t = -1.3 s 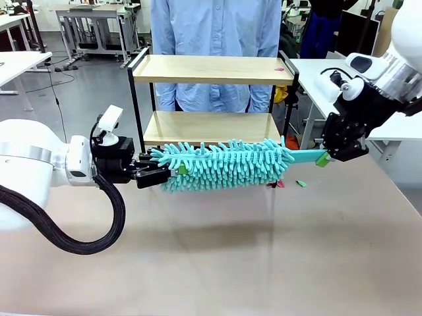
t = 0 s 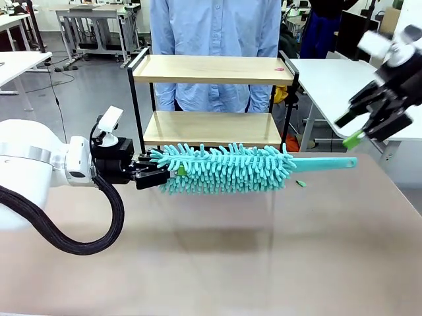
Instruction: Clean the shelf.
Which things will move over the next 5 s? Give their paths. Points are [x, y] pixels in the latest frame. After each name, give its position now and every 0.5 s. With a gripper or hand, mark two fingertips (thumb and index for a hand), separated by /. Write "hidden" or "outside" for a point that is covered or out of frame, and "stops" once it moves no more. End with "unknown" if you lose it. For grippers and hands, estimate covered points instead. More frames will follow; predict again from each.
turquoise microfiber duster: [240, 168] [240, 169] [216, 126] [156, 60] [74, 23] [30, 31] [36, 56] [41, 81] [44, 91] stops
robot's left gripper: [191, 171]/[192, 167] [191, 171]/[192, 167] [176, 146]/[177, 142] [114, 60]/[115, 59] [19, 17]/[19, 18] outside outside [22, 90]/[17, 91] stops
robot's right gripper: [340, 124]/[347, 142] [405, 76]/[405, 89] [389, 82]/[391, 95] stops

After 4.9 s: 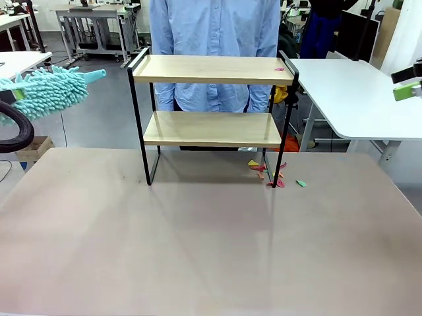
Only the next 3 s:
turquoise microfiber duster: [45, 92] [46, 91] [47, 92] [47, 93] [49, 95] [49, 96] [55, 93]
human hand: outside [73, 54]/[86, 82] [78, 65]/[89, 85] [83, 73]/[91, 88] [85, 74]/[93, 89] [86, 74]/[94, 89] [94, 76]/[102, 90]
robot's left gripper: [22, 91]/[17, 92] [22, 91]/[17, 92] [25, 91]/[13, 93] [17, 80]/outside outside outside outside

